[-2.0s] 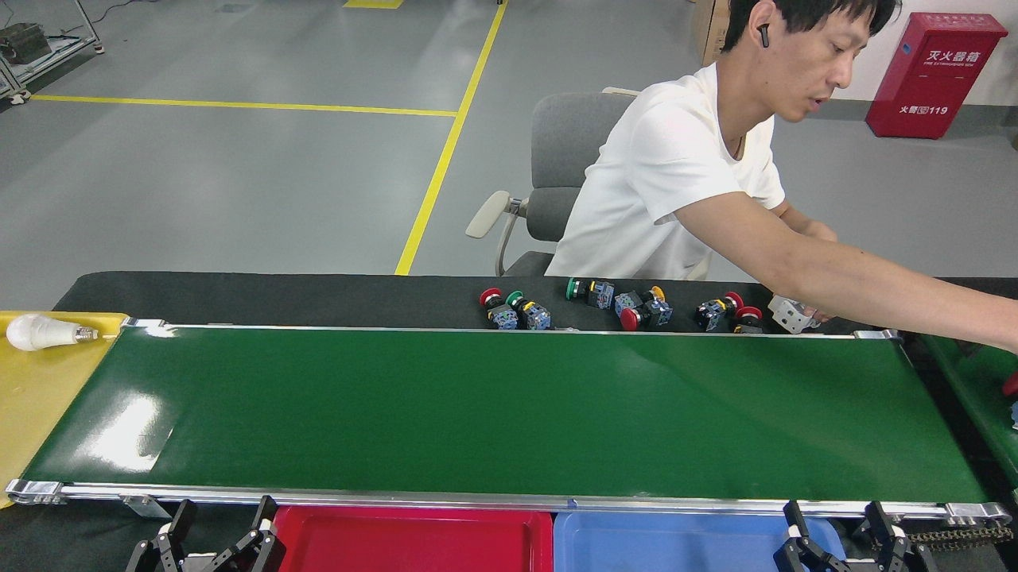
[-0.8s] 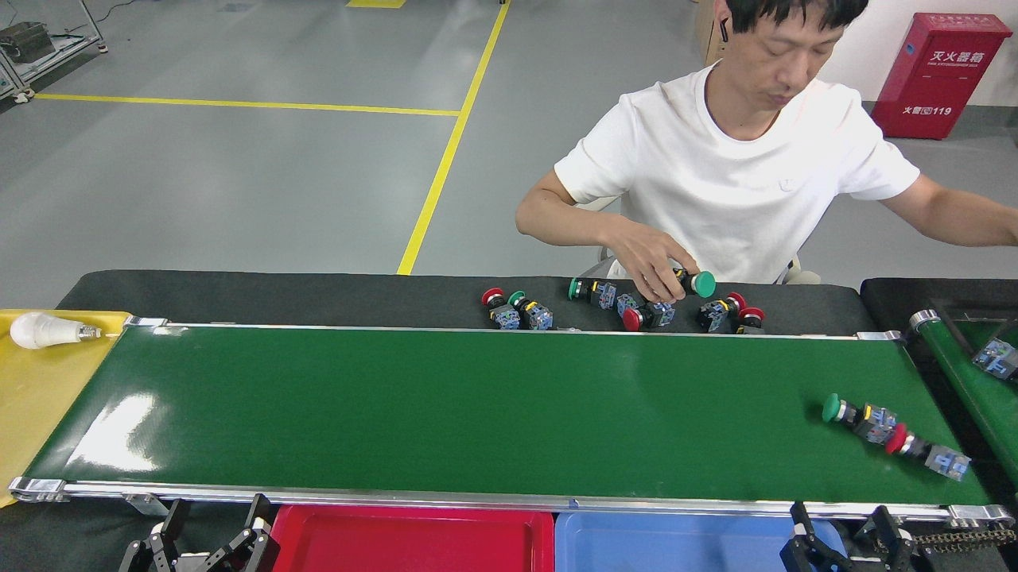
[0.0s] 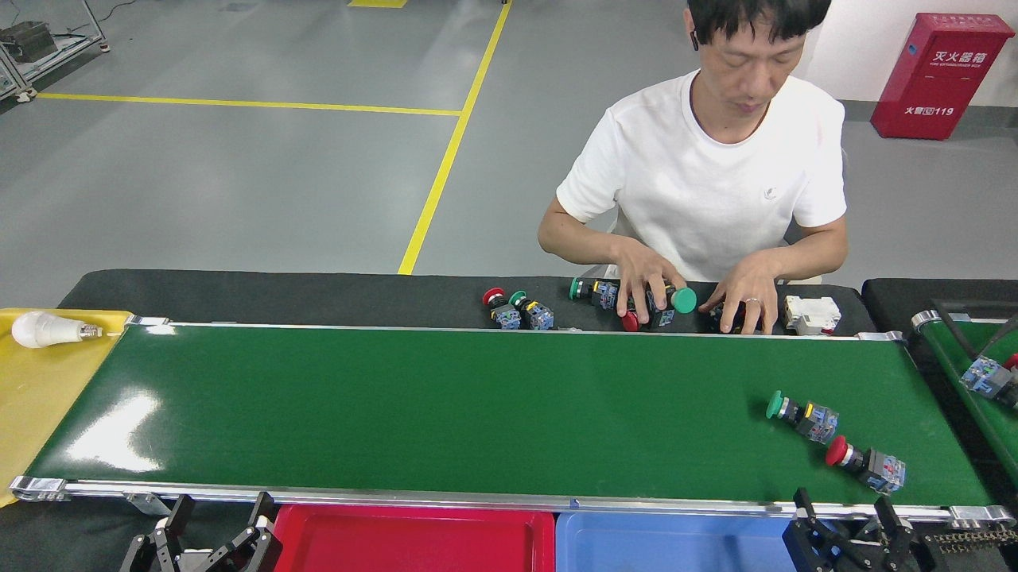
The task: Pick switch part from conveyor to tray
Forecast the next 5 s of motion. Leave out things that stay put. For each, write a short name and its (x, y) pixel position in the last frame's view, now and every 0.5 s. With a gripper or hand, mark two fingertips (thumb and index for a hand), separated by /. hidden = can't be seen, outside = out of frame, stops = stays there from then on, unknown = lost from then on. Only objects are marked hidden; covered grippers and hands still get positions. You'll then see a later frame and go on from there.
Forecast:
green push-button switch: (802, 416) (767, 416) (737, 415) (699, 413) (664, 413) (626, 412) (584, 410) (546, 407) (510, 406) (482, 403) (435, 402)
red push-button switch: (865, 464) (828, 462) (799, 450) (764, 434) hidden hidden hidden hidden hidden hidden hidden
red push-button switch: (993, 383) (940, 431) (892, 437) (854, 436) (818, 435) (780, 434) (737, 432) (696, 429) (660, 415) (629, 403) (565, 478)
white circuit breaker: (1015, 365) (1001, 382) (990, 389) (959, 396) (927, 404) (894, 408) (854, 405) (813, 400) (777, 398) (736, 395) (697, 394)
white circuit breaker: (811, 315) (811, 315) (814, 316) (817, 316) (823, 305) hidden hidden hidden hidden (1013, 372) (1003, 375)
red push-button switch: (722, 313) (944, 287) hidden (1008, 391) (983, 413) (951, 468) (910, 498) (866, 493) (825, 489) (778, 485) (735, 483)
red push-button switch: (751, 323) (935, 265) hidden hidden (1013, 396) (1000, 392) (925, 389) (847, 382) (802, 377) (761, 374) (723, 372)
red push-button switch: (633, 311) (639, 311) (745, 274) hidden hidden hidden (1000, 388) (981, 389) (922, 399) (846, 413) (796, 418)
yellow push-button switch: (660, 308) (659, 305) hidden hidden hidden hidden (1004, 361) (1000, 365) (963, 378) (912, 391) (875, 395)
green push-button switch: (670, 299) (673, 308) (775, 253) hidden hidden hidden hidden hidden (1000, 375) (978, 373) (910, 362)
green push-button switch: (595, 292) (593, 294) (596, 294) (596, 294) (598, 294) (600, 294) (595, 293) (591, 291) (587, 297) (688, 263) hidden
hand on the left: (686, 288)/(662, 310) (689, 303)/(669, 316) (789, 246)/(780, 268) outside (986, 357)/(1016, 348) (804, 301)/(815, 309) (608, 263)/(591, 283) (563, 294)/(535, 309) (560, 304)/(543, 323) (548, 292)/(540, 314) (536, 288)/(525, 308)
hand on the right: (702, 308)/(725, 331) (910, 262)/(947, 273) (1006, 295)/(1015, 298) (811, 294)/(828, 306) (791, 291)/(820, 309) outside outside (592, 286)/(598, 304) (584, 296)/(591, 316) (679, 249)/(688, 270) outside
robot's left gripper: (194, 500)/(267, 499) (199, 500)/(272, 500) (208, 501)/(279, 500) (202, 498)/(274, 497) (197, 495)/(270, 496) (199, 497)/(271, 498) (197, 502)/(270, 503) (326, 442)/(389, 466) (408, 403)/(462, 434) (463, 395)/(515, 429) (456, 383)/(472, 391)
robot's right gripper: (883, 504)/(806, 495) (894, 489)/(817, 477) (835, 451)/(792, 448) (784, 434)/(771, 435) (556, 513)/(521, 558) (545, 489)/(489, 536) (723, 478)/(652, 480) (741, 451)/(669, 449) (696, 411)/(667, 411) (646, 405)/(632, 406) (580, 493)/(566, 504)

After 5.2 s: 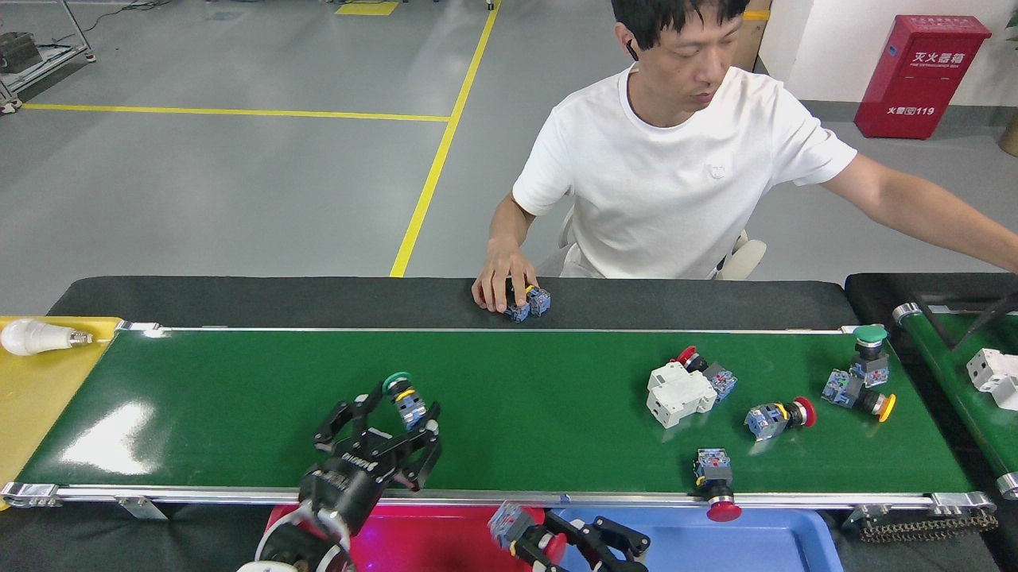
green push-button switch: (407, 402) (297, 528) (292, 540) (377, 545) (379, 543) (379, 543) (373, 545) stops
white circuit breaker: (681, 394) (653, 396) (619, 396) (590, 396) (558, 395) (520, 392) (475, 390) (442, 386) (419, 371) (343, 384) (381, 451)
white circuit breaker: (996, 378) (983, 386) (919, 393) (832, 405) (800, 404) (760, 400) (712, 394) (669, 391) (637, 391) (604, 391) (571, 392)
red push-button switch: (717, 483) (686, 485) (645, 488) (611, 489) (574, 486) (531, 480) (486, 477) (454, 480) (429, 478) (391, 475) (352, 477)
red push-button switch: (708, 372) (681, 373) (648, 375) (620, 377) (590, 375) (552, 373) (507, 372) (474, 366) (462, 352) (430, 353) (399, 353)
red push-button switch: (779, 418) (753, 421) (717, 421) (687, 424) (653, 416) (621, 407) (589, 411) (548, 465) (490, 569) hidden hidden
yellow push-button switch: (859, 396) (834, 400) (800, 401) (775, 405) (741, 403) (702, 400) (655, 395) (612, 392) (580, 392) (545, 392) (512, 393)
green push-button switch: (870, 354) (825, 350) (793, 350) (770, 354) (739, 353) (702, 350) (657, 346) (617, 344) (587, 345) (556, 345) (525, 345)
green push-button switch: hidden hidden (1010, 371) (1002, 386) (970, 400) (894, 405) (852, 399) (807, 394) (774, 395) (741, 396) (708, 396)
green push-button switch: hidden hidden hidden hidden hidden (942, 408) (883, 394) (837, 389) (804, 390) (771, 391) (738, 392)
green push-button switch: (534, 299) (627, 297) (640, 305) (651, 304) (768, 226) hidden (972, 390) (891, 397) (865, 399) (832, 400) (798, 401)
red push-button switch: (507, 304) (621, 310) (638, 318) (647, 316) (775, 235) hidden hidden (975, 393) (913, 405) (866, 407) (833, 407)
hand on the left: (534, 288)/(522, 307) (631, 297)/(621, 319) (631, 283)/(626, 323) (644, 281)/(636, 323) (646, 279)/(638, 326) (642, 281)/(637, 325) (628, 281)/(626, 322) (617, 281)/(613, 320) stops
hand on the right: outside (677, 266)/(686, 290) (645, 289)/(646, 304) (660, 289)/(654, 313) (840, 245)/(849, 259) (916, 292)/(915, 298) (674, 221)/(660, 227) outside outside outside outside
robot's left gripper: (407, 392)/(425, 398) (292, 516)/(327, 528) (253, 527)/(323, 544) (173, 532)/(249, 527) (201, 502)/(276, 503) (386, 423)/(445, 454) (416, 394)/(471, 421) (425, 381)/(458, 396) (432, 376)/(437, 378) (318, 389)/(325, 391) (368, 457)/(374, 460)
robot's right gripper: (574, 510)/(524, 563) (634, 434)/(575, 458) (792, 467)/(721, 466) (772, 445)/(702, 446) (682, 410)/(618, 419) (625, 400)/(610, 403) (596, 403)/(588, 405) (563, 458)/(554, 466) (539, 502)/(498, 562) (695, 392)/(635, 405) (761, 465)/(689, 468)

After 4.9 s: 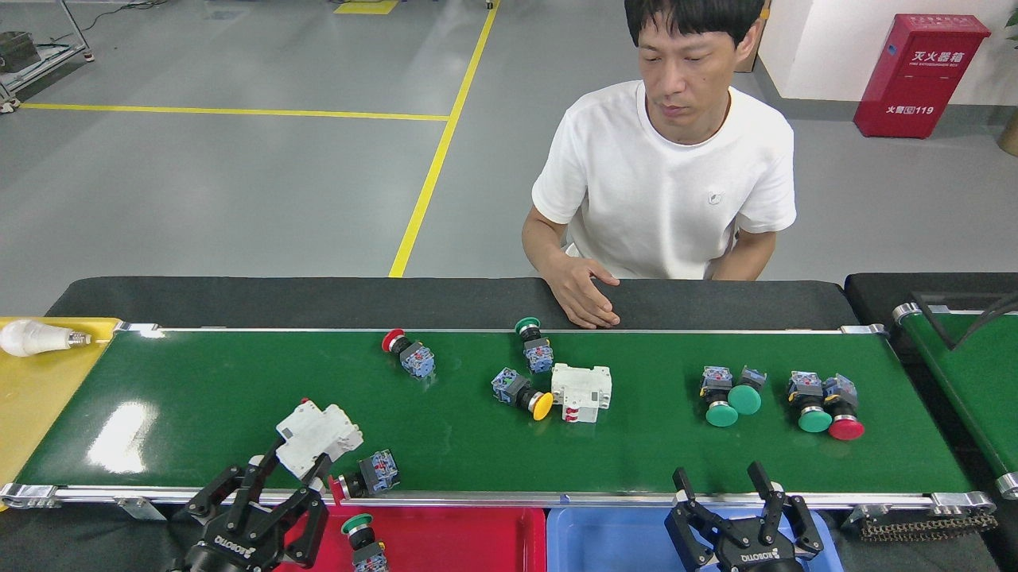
white circuit breaker: (318, 440) (514, 510) (586, 562) (588, 567) (599, 567) hidden hidden (598, 566) stops
white circuit breaker: (581, 392) (545, 392) (514, 391) (487, 390) (459, 388) (418, 389) (389, 388) (358, 386) (322, 388) (289, 386) (255, 386)
red push-button switch: (366, 477) (323, 476) (290, 475) (260, 472) (229, 467) (181, 462) (161, 434) (165, 423) (262, 497) (372, 558) hidden
red push-button switch: (409, 353) (374, 353) (348, 352) (325, 349) (300, 345) (260, 348) (234, 347) (207, 346) (173, 346) (143, 343) (109, 344)
yellow push-button switch: (522, 392) (486, 393) (456, 392) (429, 391) (401, 389) (360, 391) (330, 389) (299, 388) (263, 388) (230, 386) (196, 385)
green push-button switch: (534, 345) (501, 345) (473, 344) (449, 342) (424, 340) (384, 342) (357, 340) (329, 340) (295, 340) (265, 338) (233, 339)
green push-button switch: (717, 396) (681, 396) (655, 384) (631, 371) (603, 364) (563, 362) (533, 362) (503, 361) (468, 362) (437, 361) (403, 361)
green push-button switch: (748, 391) (711, 392) (679, 394) (659, 393) (642, 386) (553, 468) (469, 562) stops
green push-button switch: (808, 400) (772, 401) (742, 401) (719, 400) (696, 397) (655, 394) (623, 394) (590, 393) (554, 392) (520, 392) (484, 392)
red push-button switch: (843, 407) (806, 407) (776, 408) (754, 410) (734, 413) (691, 410) (659, 410) (625, 408) (588, 410) (553, 408) (516, 408)
hand on the left: (619, 283)/(619, 321) (619, 283)/(620, 321) (621, 283)/(621, 321) (626, 283)/(626, 322) (633, 284)/(633, 322) (625, 283)/(627, 319) (628, 283)/(628, 321) (628, 283)/(628, 321) (631, 283)/(631, 321) (641, 286)/(638, 313) (638, 287)/(641, 310)
robot's left gripper: (310, 448)/(317, 451) (514, 501)/(519, 509) (579, 569)/outside (464, 472)/(514, 532) (249, 493)/(321, 505) (183, 482)/(258, 475) (153, 426)/(217, 418) (174, 414)/(178, 414) (272, 483)/(277, 485) (339, 530)/outside (161, 530)/(234, 530)
robot's right gripper: (753, 467)/(683, 472) (729, 423)/(661, 423) (710, 396)/(645, 394) (678, 392)/(650, 393) (648, 385)/(639, 387) (573, 446)/(556, 457) (528, 472)/(471, 514) (739, 410)/(669, 410) (789, 486)/(713, 479) (791, 484)/(715, 477) (797, 484)/(721, 476)

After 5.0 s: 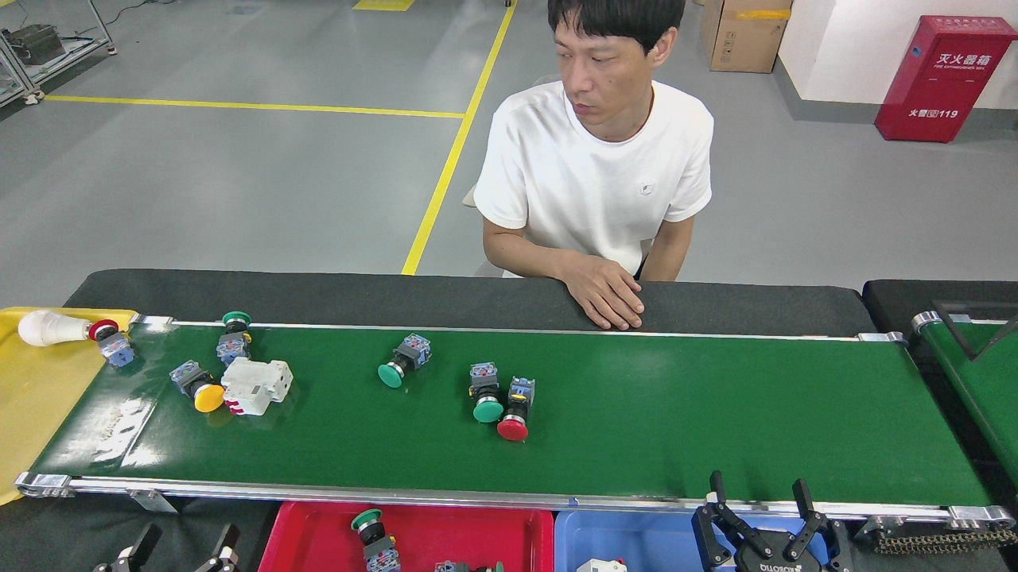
white circuit breaker: (256, 386) (221, 386) (182, 388) (159, 383) (181, 397) (268, 490) (476, 539) (535, 564) (550, 537) (549, 537) (541, 536)
red push-button switch: (111, 343) (43, 379) (30, 389) (13, 401) (12, 384) (16, 336) (57, 355) (20, 374) (9, 411) (7, 409) (4, 353)
yellow push-button switch: (197, 384) (161, 386) (123, 389) (70, 401) (18, 416) (14, 431) (12, 431) (10, 433) (13, 429) (5, 427) hidden
green push-button switch: (234, 338) (201, 340) (163, 342) (117, 350) (93, 353) (81, 360) (61, 369) (32, 383) (19, 404) hidden hidden
green push-button switch: (404, 361) (369, 361) (332, 361) (284, 367) (254, 364) (235, 359) (201, 361) (166, 363) (144, 359) (111, 359) (60, 372)
green push-button switch: (485, 392) (449, 391) (410, 391) (360, 395) (330, 393) (307, 390) (269, 391) (232, 392) (207, 389) (173, 389) (126, 398)
red push-button switch: (517, 408) (479, 408) (439, 407) (390, 410) (358, 409) (334, 405) (297, 407) (260, 408) (232, 405) (198, 405) (151, 407)
hand on the left: (639, 288)/(643, 311) (603, 265)/(603, 284) (166, 264)/(154, 281) (53, 359)/(12, 361) (40, 377)/(2, 373) (39, 352)/(7, 335) (79, 359)/(24, 363) (40, 381)/(1, 374) (20, 404)/(0, 407) (22, 423)/(0, 402) (9, 365)/(0, 343)
robot's left gripper: (164, 528)/(237, 530) (148, 459)/(220, 451) (149, 411)/(216, 400) (156, 385)/(169, 382) (178, 383)/(182, 383) (264, 495)/(268, 496) (499, 549)/(503, 556) outside (401, 470)/(457, 522) (123, 492)/(201, 491) (86, 443)/(161, 434)
robot's right gripper: (797, 484)/(720, 476) (823, 485)/(745, 474) (862, 501)/(783, 484) (877, 495)/(798, 477) stops

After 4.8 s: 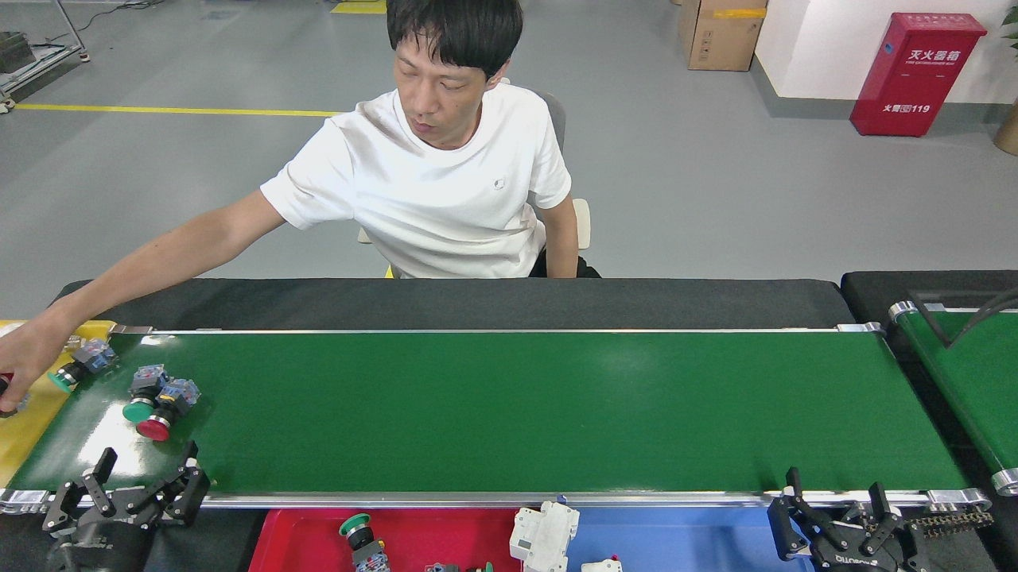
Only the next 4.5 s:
red push-button switch: (3, 386) (14, 295) (340, 290) (560, 288) (594, 292) stops
yellow push-button switch: hidden hidden hidden (565, 282) (603, 314) (604, 315) (606, 315) (600, 316) stops
green push-button switch: hidden (10, 302) hidden hidden (586, 324) stops
green push-button switch: (83, 365) (21, 383) (22, 382) (30, 377) (43, 368) (43, 355) (410, 323) (534, 318) stops
green push-button switch: (145, 394) (93, 404) (121, 402) (155, 434) (242, 499) (375, 535) (406, 541) (402, 543) hidden hidden
red push-button switch: (169, 408) (121, 405) (143, 412) (172, 454) (258, 526) hidden hidden hidden hidden hidden
hand on the left: (6, 408)/(0, 381) (23, 290)/(9, 277) (340, 278)/(340, 294) (539, 270)/(540, 299) (354, 308)/(331, 324) (65, 355)/(20, 355) (408, 302)/(395, 317) (443, 419)/(412, 461) (448, 539)/(415, 554) (464, 567)/(441, 570)
hand on the right: outside outside outside outside outside (562, 268)/(596, 267) (574, 291)/(616, 296) (567, 283)/(597, 287) (571, 337)/(588, 347) (517, 482)/(549, 521)
robot's left gripper: (115, 452)/(190, 447) (68, 417)/(128, 409) (120, 400)/(126, 400) (186, 449)/(193, 450) (205, 510)/(212, 512) (333, 546)/outside (298, 529)/outside (139, 523)/(217, 522) (160, 524)/(239, 518) (184, 523)/(261, 516)
robot's right gripper: (877, 489)/(799, 474) (890, 500)/(813, 481) (897, 503)/(819, 483) (903, 503)/(825, 483) (923, 507)/(843, 484) (923, 507)/(843, 485) (886, 481)/(810, 468) (856, 464)/(783, 465) (864, 486)/(792, 488) (887, 485)/(813, 483)

